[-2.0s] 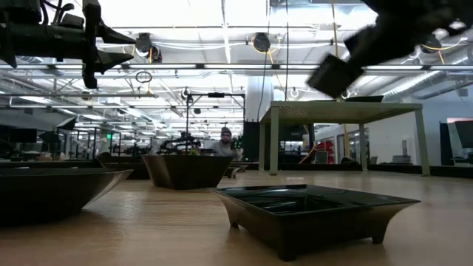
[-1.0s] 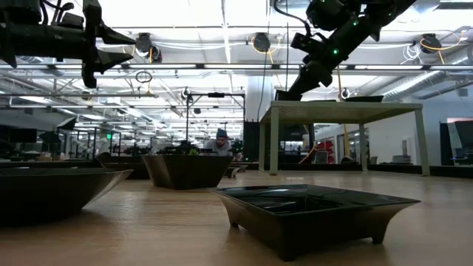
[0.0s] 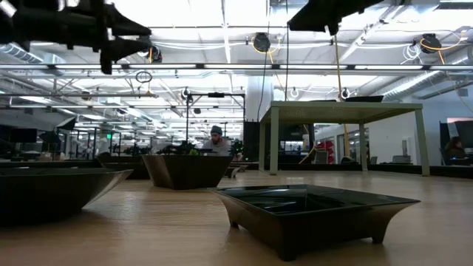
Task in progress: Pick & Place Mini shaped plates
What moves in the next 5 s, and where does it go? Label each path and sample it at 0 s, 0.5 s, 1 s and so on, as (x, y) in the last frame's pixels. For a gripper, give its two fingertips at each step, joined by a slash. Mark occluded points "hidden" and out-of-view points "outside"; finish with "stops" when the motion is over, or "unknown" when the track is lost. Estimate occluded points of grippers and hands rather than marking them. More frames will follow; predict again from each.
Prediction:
black rounded mini dish: (135, 171) (135, 171) (135, 171) (135, 171) (143, 166) (229, 81) (291, 116) (290, 147) (293, 167) (296, 173) (296, 174)
robot's left gripper: (153, 47)/(154, 34) (164, 77)/(163, 68) (128, 136)/(116, 133) (130, 174)/(118, 179) (139, 169)/(138, 169) (220, 83)/(220, 83) (280, 114)/(280, 114) (277, 143)/(277, 143) (289, 137)/(290, 137) (271, 86)/(276, 76) (213, 30)/(220, 8)
robot's right gripper: (288, 24)/(290, 28) (293, 34)/(296, 37) (294, 35)/(297, 38) (294, 35)/(297, 38) (294, 35)/(297, 38) (290, 42)/(291, 45) (292, 38)/(292, 42) (295, 42)/(295, 46) (295, 42)/(295, 46) (297, 46)/(297, 49) (312, 89)/(305, 90)

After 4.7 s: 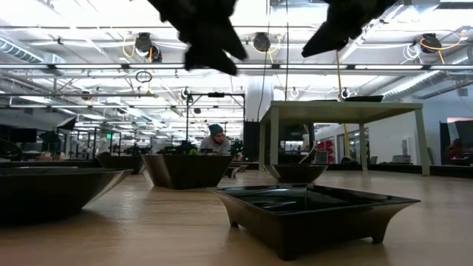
black rounded mini dish: (296, 174) (296, 174) (296, 174) (297, 168) (305, 122) (314, 76) (315, 85) (320, 97) (325, 102) stops
robot's left gripper: (236, 71)/(243, 55) (207, 8)/outside outside outside outside (216, 3)/outside (203, 3)/outside (198, 10)/(203, 1) (197, 13)/(202, 4) (181, 43)/(185, 29) (169, 56)/(177, 40)
robot's right gripper: (305, 51)/(304, 55) (312, 120)/(304, 120) (319, 169)/(306, 165) (314, 184)/(309, 182) (297, 91)/(297, 90) (309, 56)/(309, 56) (305, 84)/(305, 84) (308, 90)/(308, 90) (302, 81)/(309, 82) (291, 53)/(298, 56) (280, 64)/(280, 70)

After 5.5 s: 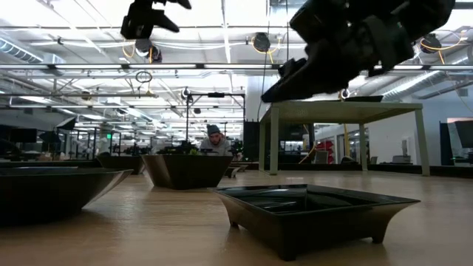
black hexagonal mini dish: (187, 171) (187, 171) (191, 154) (195, 136) (234, 87) (309, 59) (348, 74) (353, 90) (359, 99) stops
robot's left gripper: (182, 30)/(190, 7) (195, 10)/outside (195, 10)/outside (197, 13)/outside (197, 13)/outside (200, 20)/outside (201, 28)/(207, 9) (201, 30)/(208, 11) (201, 30)/(207, 11) (183, 54)/(189, 39) (84, 93)/(82, 86)
robot's right gripper: (271, 98)/(262, 101) (210, 102)/(201, 103) (206, 165)/(197, 161) (211, 176)/(211, 176) (229, 69)/(229, 69) (315, 64)/(315, 64) (365, 77)/(365, 77) (360, 97)/(360, 97) (360, 92)/(359, 90) (334, 40)/(336, 43) (309, 16)/(309, 22)

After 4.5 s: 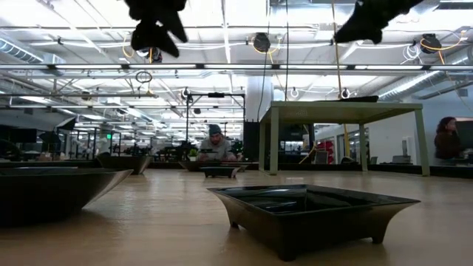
black square footed plate: (220, 172) (220, 172) (220, 172) (220, 172) (220, 172) (220, 172) (245, 137) (275, 92) (287, 86) (286, 95) (288, 99)
robot's left gripper: (180, 58)/(186, 44) (78, 93)/(76, 87) outside (18, 90)/(23, 81) (99, 35)/(109, 18) (120, 15)/outside (121, 14)/outside (124, 13)/outside (125, 13)/outside (125, 12)/outside (131, 8)/outside
robot's right gripper: (333, 37)/(334, 41) (307, 15)/(307, 21) (279, 44)/(278, 50) (234, 112)/(235, 117) (220, 161)/(225, 158) (219, 177)/(223, 174) (217, 146)/(217, 146) (264, 70)/(264, 70) (291, 83)/(291, 83) (291, 95)/(291, 95) (295, 104)/(294, 103)

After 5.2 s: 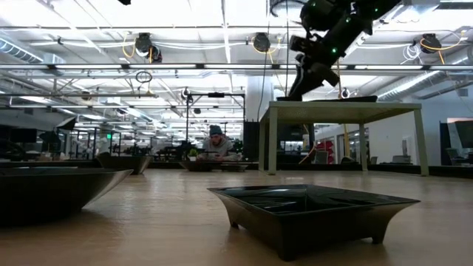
black square footed plate: (310, 217) (310, 217) (310, 217) (310, 217) (317, 210) (323, 202) (315, 190) (285, 148) (271, 44) (288, 76) (288, 90)
robot's left gripper: (131, 7)/outside (131, 7)/outside outside outside outside outside outside outside outside outside outside
robot's right gripper: (290, 98)/(289, 96) (289, 48)/(289, 51) (313, 10)/(303, 20) (300, 14)/(287, 32) (327, 101)/(305, 114) (268, 168)/(253, 171) (298, 204)/(283, 202) (266, 110)/(266, 110) (286, 50)/(286, 50) (301, 78)/(301, 78) (297, 91)/(297, 91)

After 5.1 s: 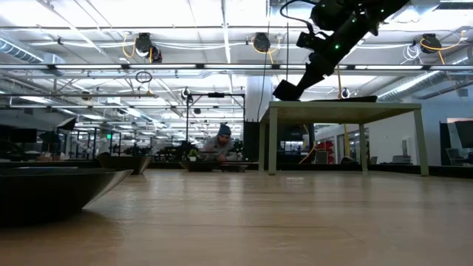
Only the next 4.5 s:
robot's right gripper: (296, 91)/(296, 91) (297, 82)/(298, 82) (301, 51)/(303, 52) (302, 49)/(304, 49) (297, 85)/(300, 84) (287, 95)/(289, 93) (282, 90)/(284, 89) (290, 87)/(291, 86) (292, 91)/(293, 91) (290, 101)/(291, 100)

